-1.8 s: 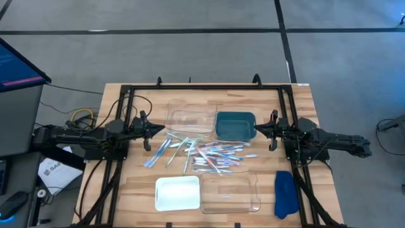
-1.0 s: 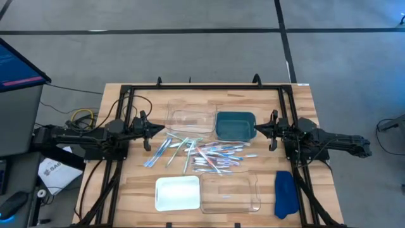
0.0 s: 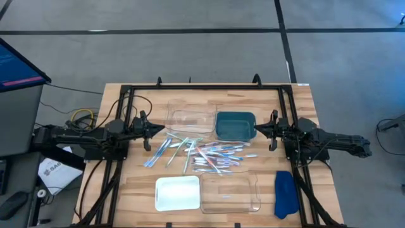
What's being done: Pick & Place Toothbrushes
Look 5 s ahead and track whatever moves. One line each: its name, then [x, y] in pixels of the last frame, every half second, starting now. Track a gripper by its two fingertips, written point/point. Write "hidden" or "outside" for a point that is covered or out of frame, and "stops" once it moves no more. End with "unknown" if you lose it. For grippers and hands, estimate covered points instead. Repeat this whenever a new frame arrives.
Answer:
robot's left gripper: [165, 127]/[165, 127] [165, 126]/[165, 126] [163, 121]/[163, 121] [166, 131]/[166, 131] [165, 129]/[165, 129] [175, 122]/[175, 122] [208, 131]/[208, 131] [209, 131]/[209, 132] [202, 145]/[202, 145] [202, 139]/[202, 139] [197, 131]/[197, 131]

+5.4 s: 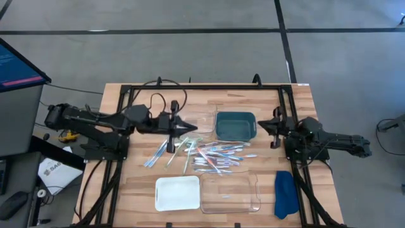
robot's right gripper: [258, 122]/[258, 122] [271, 115]/[271, 115] [268, 115]/[268, 115] [263, 118]/[263, 118] [261, 119]/[261, 119] [266, 123]/[266, 123] [265, 130]/[265, 130] [258, 131]/[258, 131] [251, 133]/[251, 133] [234, 138]/[234, 138] [226, 146]/[226, 146]

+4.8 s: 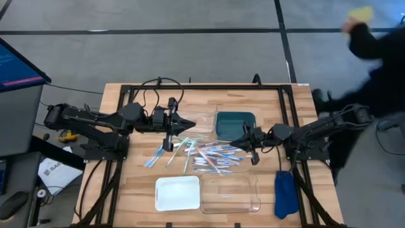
robot's left gripper: [196, 125]/[196, 125] [196, 125]/[196, 125] [196, 125]/[196, 125] [196, 128]/[196, 128] [196, 127]/[196, 127] [195, 130]/[195, 131] [194, 135]/[194, 135] [195, 138]/[195, 138] [198, 135]/[198, 135] [198, 133]/[198, 133] [199, 141]/[199, 141]
robot's right gripper: [229, 144]/[229, 144] [225, 146]/[225, 146] [221, 149]/[221, 149] [221, 149]/[221, 149] [218, 148]/[218, 148] [215, 145]/[215, 145] [215, 147]/[215, 147] [215, 152]/[215, 152] [215, 152]/[215, 152] [214, 148]/[214, 148] [214, 149]/[214, 149]

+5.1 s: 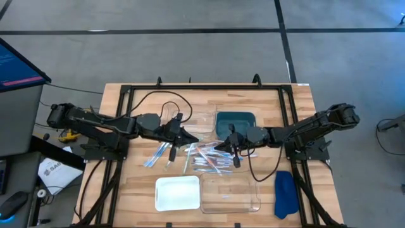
robot's left gripper: [199, 140]/[199, 141] [199, 140]/[199, 140] [200, 148]/[200, 148] [205, 149]/[205, 149] [206, 147]/[206, 147] [207, 148]/[207, 148] [209, 157]/[209, 158] [211, 153]/[210, 157] [208, 153]/[207, 158] stops

